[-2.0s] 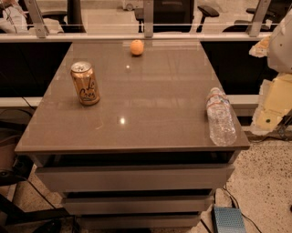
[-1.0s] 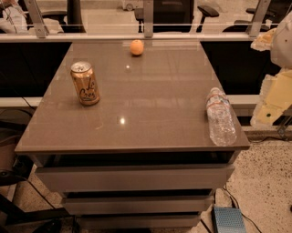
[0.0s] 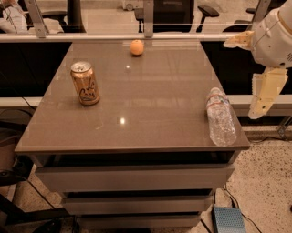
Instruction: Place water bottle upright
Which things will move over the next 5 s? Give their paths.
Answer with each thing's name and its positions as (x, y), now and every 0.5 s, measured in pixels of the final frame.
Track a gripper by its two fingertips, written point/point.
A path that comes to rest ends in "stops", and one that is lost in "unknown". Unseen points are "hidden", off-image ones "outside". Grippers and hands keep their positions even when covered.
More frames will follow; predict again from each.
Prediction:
robot gripper: (224, 45)/(251, 117) (216, 50)/(261, 116) (209, 56)/(271, 115) (206, 55)/(270, 113) (204, 55)/(269, 111) (196, 62)/(268, 103) (191, 71)/(268, 97) (196, 73)/(268, 100) (200, 76)/(268, 103) (198, 80)/(266, 106) (196, 95)/(258, 117)

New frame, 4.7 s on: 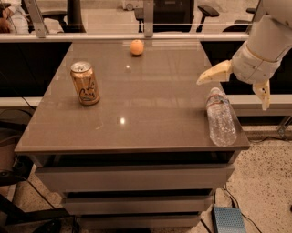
clear plastic water bottle: (220, 117) (220, 117) (223, 118) (224, 118) (219, 107) (216, 95) (214, 91) (212, 93) (209, 87) (205, 73) (199, 61)
robot gripper: (197, 83)/(265, 110) (195, 101)/(255, 121) (197, 111)/(246, 123) (203, 116)/(237, 121) (203, 106)/(229, 108) (199, 91)/(226, 94) (196, 87)/(224, 90) (194, 89)/(221, 92) (192, 83)/(209, 82) (189, 68)/(197, 64) (185, 57)/(191, 53)

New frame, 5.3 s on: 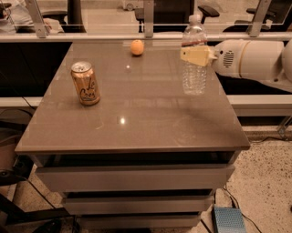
clear plastic water bottle: (194, 56) (195, 58) (191, 61) (192, 65) (195, 70) (197, 75) (199, 76) (202, 80) (204, 81) stops
robot gripper: (181, 54)/(187, 49) (181, 55)/(188, 50) (178, 60)/(185, 54) (180, 65)/(187, 58) (183, 71)/(190, 64) (185, 76)/(192, 68) (188, 78)/(195, 70) (191, 81)/(198, 73) (191, 83)/(199, 75) (189, 84)/(199, 75) (186, 87)/(200, 74)

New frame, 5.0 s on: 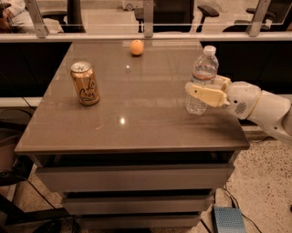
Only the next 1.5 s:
robot gripper: (186, 87)/(200, 74) (196, 92)/(216, 72) (206, 97)/(231, 69) (212, 100)/(241, 67)

